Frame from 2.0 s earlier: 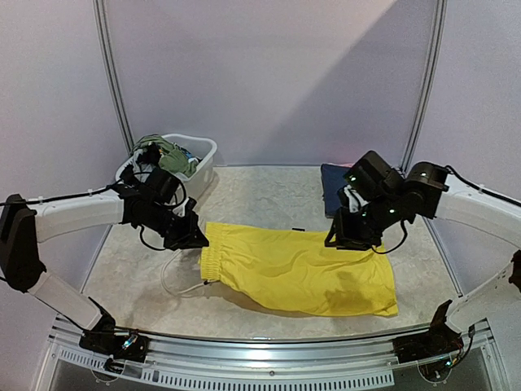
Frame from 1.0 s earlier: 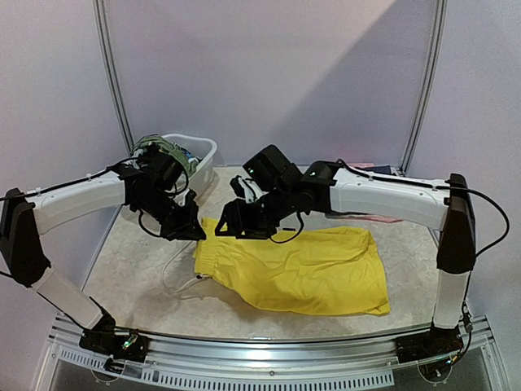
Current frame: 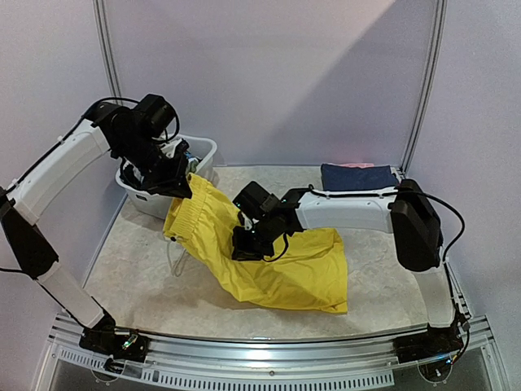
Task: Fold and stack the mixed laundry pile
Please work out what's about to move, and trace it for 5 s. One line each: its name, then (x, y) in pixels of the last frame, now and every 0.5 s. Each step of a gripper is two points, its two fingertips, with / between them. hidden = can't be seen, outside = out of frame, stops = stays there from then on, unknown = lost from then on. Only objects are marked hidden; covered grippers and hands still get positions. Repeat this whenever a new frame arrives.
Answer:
yellow shorts: (262, 253) (259, 251) (255, 249) (277, 260) (289, 266) stops
robot's left gripper: (190, 197)/(191, 196) (194, 181)/(195, 181) (224, 188)/(225, 188) (274, 205)/(276, 205) (326, 255)/(362, 248) (255, 202)/(287, 191) (219, 237)/(248, 237) (221, 239)/(247, 239) (218, 242)/(244, 243) (217, 244)/(243, 245) (212, 244)/(236, 244)
robot's right gripper: (234, 257)/(239, 258) (212, 251)/(218, 253) (264, 235)/(270, 235) (348, 261)/(354, 262) (368, 247)/(374, 249) (319, 242)/(337, 248) (307, 253)/(323, 260) (312, 248)/(325, 256) (314, 251)/(328, 259) (317, 250)/(329, 257) (317, 249)/(317, 249)

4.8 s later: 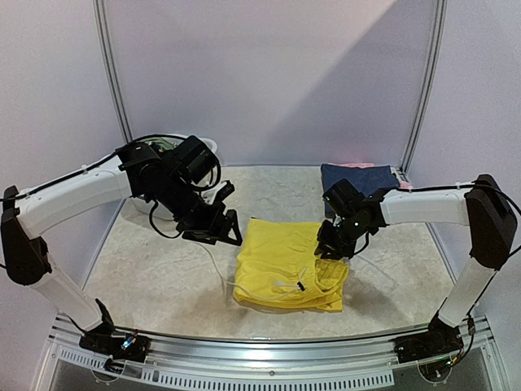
yellow shorts: (290, 266) (288, 262) (304, 253) (308, 253) (316, 250) (323, 248) (323, 248) (322, 248) (322, 248) (324, 251) (321, 254)
robot's left gripper: (216, 242)/(241, 243) (210, 247)/(233, 248) (223, 244)/(245, 247) (252, 243)/(273, 247) (281, 258)/(297, 263) (280, 277)/(295, 286) (267, 257)/(289, 275) (260, 245)/(283, 267) (262, 242)/(283, 257) (255, 249)/(280, 258) (268, 266)/(285, 270)
robot's right gripper: (316, 252)/(322, 256) (318, 229)/(318, 229) (335, 223)/(335, 223) (338, 224)/(338, 224) (343, 224)/(343, 224) (350, 225)/(351, 225) (341, 199)/(356, 204) (357, 213)/(375, 222) (343, 232)/(348, 234) (345, 256)/(349, 257) (349, 267)/(352, 268)

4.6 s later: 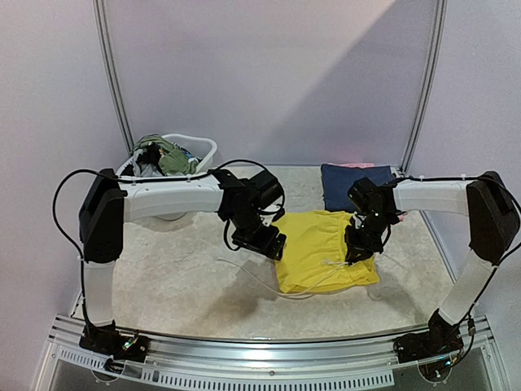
yellow shorts: (325, 252) (321, 255) (317, 258) (289, 262) (270, 265) stops
robot's left gripper: (256, 249)/(280, 258) (271, 266)/(286, 269) (284, 268)/(284, 268) (226, 254)/(229, 254) (201, 235)/(230, 248) (266, 249)/(285, 284) (292, 275)/(302, 310) (299, 288)/(306, 315) (301, 296)/(302, 299) (296, 279)/(298, 281) (300, 283)/(314, 308)
robot's right gripper: (347, 260)/(351, 261) (349, 267)/(352, 268) (347, 269)/(349, 269) (304, 273)/(310, 274) (315, 257)/(339, 268) (348, 253)/(374, 272) (362, 258)/(387, 279) (374, 268)/(400, 288) (366, 263)/(392, 284) (330, 248)/(351, 270) (343, 249)/(365, 272)

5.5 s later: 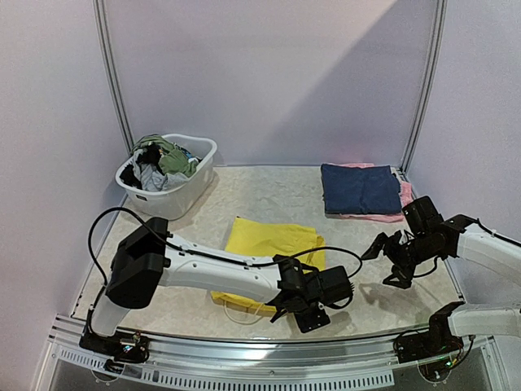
yellow shorts: (269, 266) (268, 266) (259, 261) (253, 260) (250, 259) stops
robot's left gripper: (307, 294)/(317, 320) (306, 298)/(307, 301) (296, 277)/(297, 280) (289, 274)/(291, 277) (284, 269)/(285, 271) (282, 266)/(284, 269) (282, 266)/(284, 269) (280, 267)/(282, 269) (279, 265)/(281, 267) (281, 261)/(283, 263) (281, 261)/(283, 263)
robot's right gripper: (362, 258)/(384, 281) (361, 257)/(382, 280) (337, 239)/(354, 265) (300, 227)/(316, 253) (289, 236)/(307, 261) (285, 239)/(304, 264) (272, 241)/(289, 267) (267, 243)/(281, 266) (279, 242)/(298, 266) (277, 251)/(297, 275) (269, 252)/(284, 273)

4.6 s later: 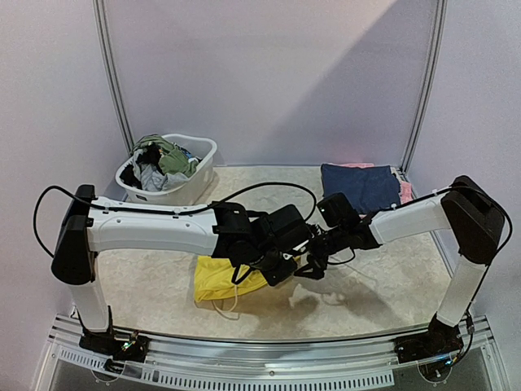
yellow shorts: (247, 257) (249, 257) (252, 257) (258, 255) (295, 215) (323, 193) (344, 177) (354, 176) (361, 180) (364, 182) (367, 185)
robot's left gripper: (281, 261)/(283, 263) (281, 261)/(283, 263) (272, 253)/(289, 277) (240, 240)/(265, 271) (208, 237)/(236, 263) (197, 241)/(226, 265) (205, 242)/(233, 265) (211, 245)/(239, 267) (218, 248)/(246, 270) (236, 246)/(265, 267) (244, 237)/(276, 259)
robot's right gripper: (275, 249)/(295, 274) (270, 254)/(280, 270) (275, 253)/(276, 255) (278, 236)/(280, 237) (307, 195)/(309, 196) (326, 168)/(329, 168) (355, 156)/(358, 156) (373, 148)/(375, 148) (383, 161)/(385, 162) (392, 161)/(403, 166) (408, 156)/(421, 164)

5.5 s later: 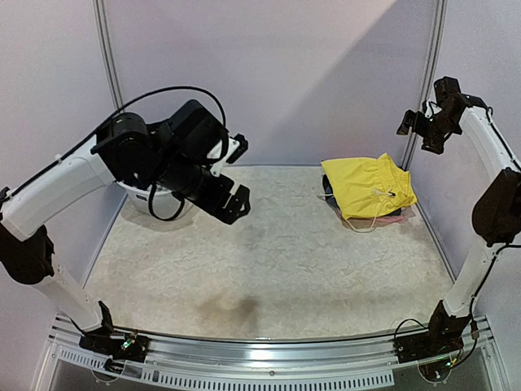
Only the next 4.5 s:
olive green shirt: hidden (167, 156) (167, 156) (167, 156) (167, 156) (168, 156) (171, 145) (186, 124) (229, 148) (256, 208)
robot's left gripper: (214, 192)/(248, 211) (167, 151)/(202, 157) (138, 144)/(161, 137) (165, 144)/(181, 141) (161, 152)/(175, 148) (167, 158)/(173, 157) (175, 144)/(175, 144) (181, 71)/(181, 71) (217, 52)/(217, 52) (285, 174)/(317, 172)
robot's right gripper: (399, 132)/(423, 147) (392, 135)/(419, 150) (392, 147)/(419, 161) (384, 166)/(409, 179) (384, 174)/(409, 187) (385, 173)/(410, 187) (385, 172)/(409, 186) (384, 171)/(408, 185) (390, 165)/(414, 180) (404, 167)/(430, 181)

